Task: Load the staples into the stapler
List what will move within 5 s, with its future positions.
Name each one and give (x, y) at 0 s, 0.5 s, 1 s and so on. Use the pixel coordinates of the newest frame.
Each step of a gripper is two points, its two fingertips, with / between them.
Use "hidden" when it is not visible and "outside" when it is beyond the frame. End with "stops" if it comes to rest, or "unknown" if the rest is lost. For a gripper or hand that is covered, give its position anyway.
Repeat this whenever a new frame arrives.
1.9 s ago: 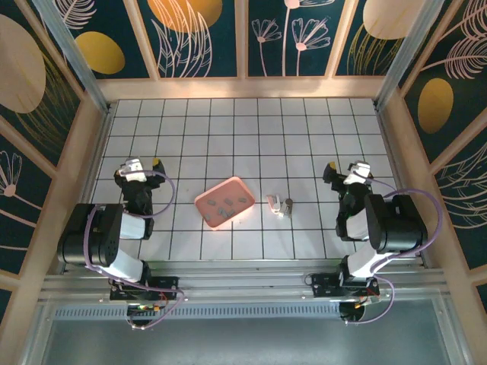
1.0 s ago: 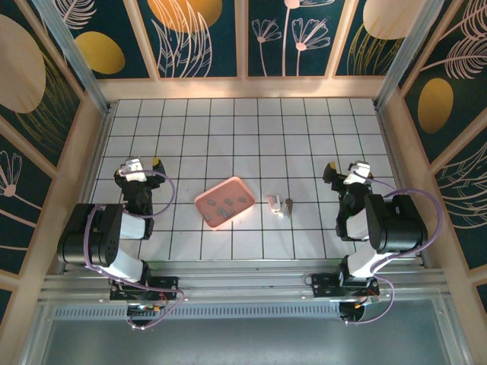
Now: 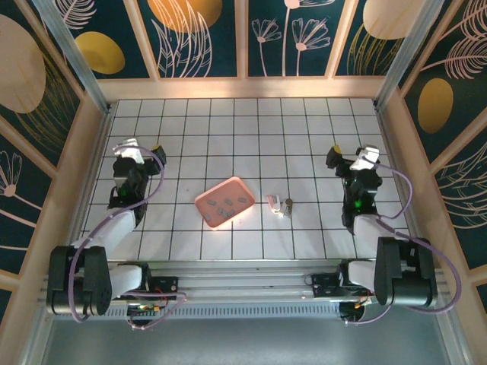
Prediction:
pink stapler: (274, 204) (274, 204) (274, 204) (274, 204) (272, 197) (269, 190) (261, 176) (247, 173) (249, 163) (251, 159) (247, 160)
robot's left gripper: (132, 151)/(155, 147) (155, 157)/(174, 156) (196, 171)/(212, 174) (197, 172)/(213, 174) (197, 172)/(213, 174) (197, 172)/(213, 174) (208, 151)/(222, 154) (218, 157)/(230, 162) (220, 156)/(232, 163) (224, 165)/(233, 175) (233, 161)/(243, 175)
robot's right gripper: (338, 147)/(365, 153) (296, 155)/(321, 157) (270, 185)/(287, 185) (266, 197)/(280, 195) (265, 203)/(277, 200) (271, 199)/(280, 197) (256, 179)/(261, 174) (240, 175)/(245, 168) (243, 158)/(248, 153) (247, 158)/(250, 158) (241, 156)/(245, 157)

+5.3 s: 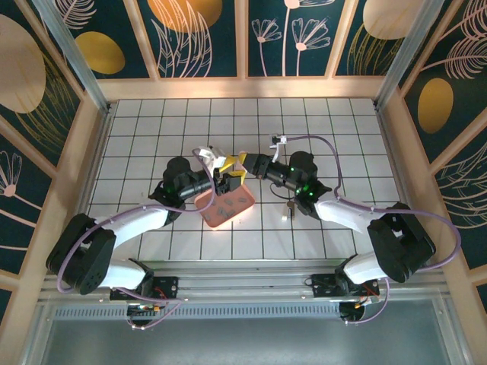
pink stapler: (244, 160) (245, 160) (247, 159) (251, 175) (252, 185) (252, 188) (252, 188) (251, 186) (251, 181) (250, 177) (251, 177)
robot's left gripper: (236, 161)/(245, 172) (240, 160)/(245, 167) (244, 162)/(247, 166) (247, 177)/(248, 181) (247, 186)/(247, 191) (248, 187)/(248, 192) (249, 188)/(249, 193) (249, 179)/(249, 193) (248, 171)/(250, 186) (248, 167)/(251, 180) (241, 161)/(248, 172)
robot's right gripper: (240, 157)/(243, 157) (241, 155)/(244, 155) (249, 156)/(256, 155) (271, 165)/(279, 156) (262, 191)/(266, 174) (257, 194)/(257, 179) (257, 194)/(257, 185) (258, 190)/(259, 184) (255, 186)/(257, 181) (254, 184)/(256, 179) (257, 182)/(260, 177)

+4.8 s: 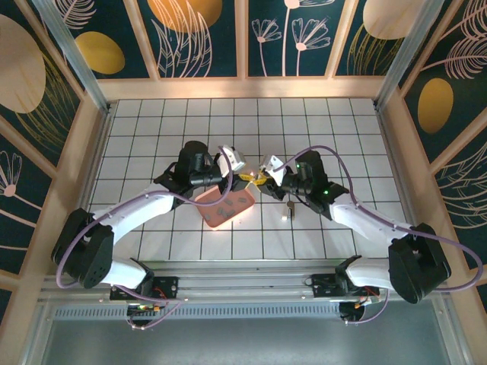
pink stapler: (250, 176) (252, 178) (250, 176) (250, 176) (250, 176) (247, 184) (221, 201) (204, 210) stops
robot's left gripper: (246, 165)/(251, 176) (237, 155)/(246, 168) (243, 153)/(252, 169) (245, 157)/(254, 171) (247, 157)/(255, 168) (245, 155)/(254, 165) (236, 148)/(246, 156) (221, 165)/(233, 170) (177, 179)/(195, 174) (170, 185)/(187, 178) (170, 185)/(187, 178)
robot's right gripper: (255, 182)/(258, 177) (258, 183)/(261, 178) (256, 179)/(259, 175) (254, 179)/(257, 175) (254, 177)/(257, 173) (258, 177)/(261, 173) (261, 179)/(261, 178) (250, 180)/(254, 176) (209, 199)/(217, 195) (202, 209)/(211, 204) (200, 212)/(211, 206)

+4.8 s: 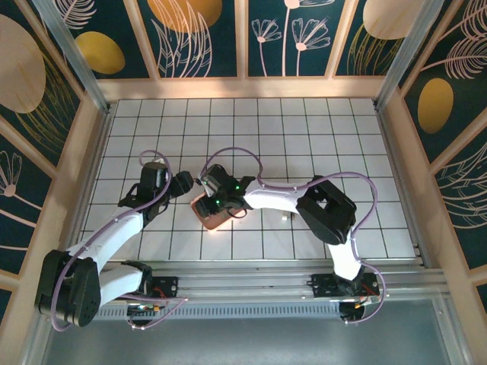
pink stapler: (204, 210) (204, 210) (214, 193) (224, 177) (229, 175) (232, 174) (234, 176) (237, 177) (243, 180) stops
robot's left gripper: (170, 185)/(187, 178) (170, 185)/(187, 178) (171, 181)/(188, 176) (193, 157)/(205, 165) (216, 152)/(218, 170) (228, 157)/(225, 174) (235, 163)/(231, 177) (235, 173)/(235, 174) (241, 175)/(240, 179) (242, 179)/(241, 184) (243, 179)/(242, 184)
robot's right gripper: (200, 210)/(210, 205) (203, 215)/(212, 209) (206, 209)/(211, 205) (222, 180)/(227, 178) (234, 181)/(237, 179) (235, 179)/(238, 177) (234, 179)/(237, 178) (235, 182)/(238, 181) (251, 167)/(256, 162) (258, 184)/(264, 168) (250, 189)/(254, 174)

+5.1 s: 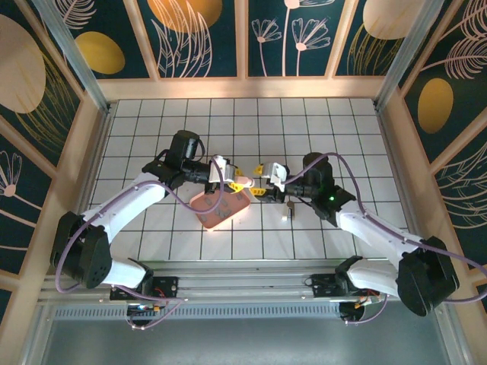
robot's left gripper: (243, 179)/(242, 184) (243, 178)/(243, 184) (243, 178)/(243, 183) (244, 173)/(243, 184) (244, 170)/(243, 184) (248, 169)/(247, 182) (249, 175)/(249, 176) (250, 175)/(250, 177) (244, 172)/(243, 174) stops
robot's right gripper: (250, 189)/(253, 174) (247, 188)/(249, 177) (247, 186)/(248, 178) (248, 182)/(249, 177) (249, 183)/(251, 178) (249, 182)/(250, 177) (254, 183)/(256, 178) (258, 187)/(260, 180) (259, 188)/(264, 174) (252, 176)/(256, 166) (251, 182)/(255, 175)

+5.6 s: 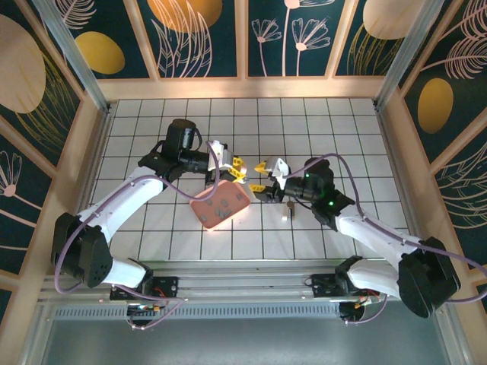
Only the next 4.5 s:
pink stapler: (243, 173) (243, 172) (243, 170) (244, 170) (245, 170) (256, 167) (269, 170) (268, 173) stops
robot's left gripper: (245, 169)/(244, 171) (245, 169)/(245, 171) (245, 168)/(245, 171) (247, 168)/(246, 171) (247, 166)/(246, 172) (230, 147)/(241, 164) (201, 158)/(219, 162) stops
robot's right gripper: (249, 186)/(256, 170) (239, 185)/(243, 169) (239, 179)/(241, 173) (239, 182)/(243, 168) (240, 178)/(241, 174) (256, 173)/(259, 171) (264, 172)/(269, 173) (267, 178)/(273, 179) (267, 171)/(280, 173) (278, 202)/(293, 204)

